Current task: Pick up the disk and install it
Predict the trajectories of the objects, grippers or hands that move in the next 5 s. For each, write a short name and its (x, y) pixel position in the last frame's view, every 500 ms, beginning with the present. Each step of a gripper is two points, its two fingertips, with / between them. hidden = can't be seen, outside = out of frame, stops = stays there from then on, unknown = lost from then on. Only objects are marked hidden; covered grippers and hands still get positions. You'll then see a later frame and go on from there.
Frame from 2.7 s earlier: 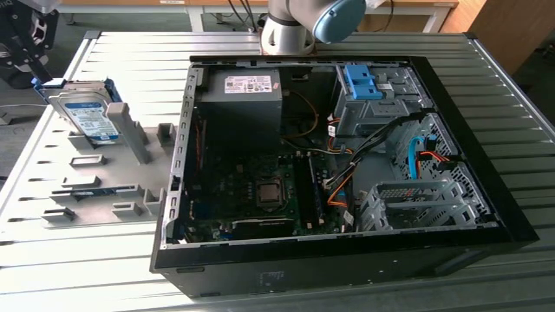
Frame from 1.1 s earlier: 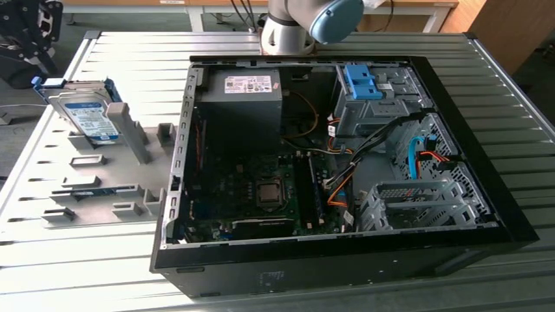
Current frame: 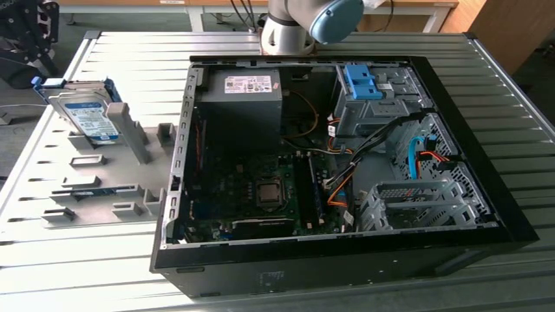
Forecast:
gripper: (55, 76)/(55, 76) (54, 76)/(51, 79) (58, 73)/(47, 83) (59, 72)/(46, 85) (58, 73)/(46, 86) (59, 74)/(47, 87) (62, 75)/(50, 88) (63, 75)/(51, 91) (64, 78)/(52, 94) (64, 81)/(53, 97) (64, 83)/(53, 99)

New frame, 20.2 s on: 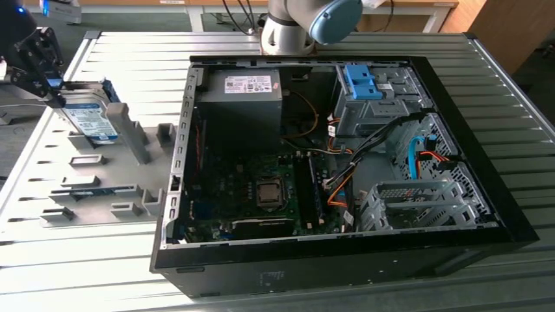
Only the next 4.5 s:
hard disk in blue caddy: (84, 112) (83, 110) (82, 108) (80, 105) (79, 103) (77, 101) stops
gripper: (67, 96)/(61, 107) (66, 94)/(60, 105) (64, 92)/(58, 103) (62, 89)/(56, 100) (60, 86)/(54, 98) (58, 84)/(52, 95) (57, 81)/(50, 92) stops

